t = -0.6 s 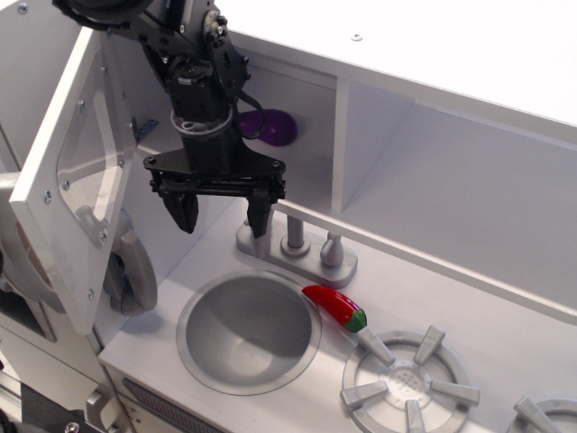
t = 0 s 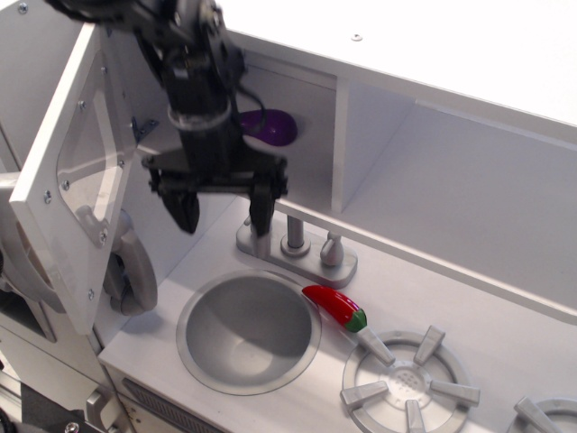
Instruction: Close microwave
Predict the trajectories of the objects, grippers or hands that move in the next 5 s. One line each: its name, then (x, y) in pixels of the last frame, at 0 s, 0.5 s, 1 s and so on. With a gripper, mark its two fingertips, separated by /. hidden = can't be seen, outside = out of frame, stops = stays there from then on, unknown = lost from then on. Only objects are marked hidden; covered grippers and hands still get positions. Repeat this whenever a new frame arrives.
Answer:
white microwave door with window and handle: (79, 171) (79, 171) (79, 171) (86, 170) (116, 166) (147, 161) (179, 148) (212, 124) (218, 119) stops
black two-finger gripper: (190, 233)/(261, 235) (122, 179)/(192, 175) (54, 126)/(123, 114) (11, 89)/(80, 72) (64, 116)/(140, 100) (117, 144)/(200, 129) (184, 160)/(274, 143) (273, 157)/(369, 134) (200, 166)/(289, 149) (149, 143)/(227, 129) (164, 121)/(237, 101)

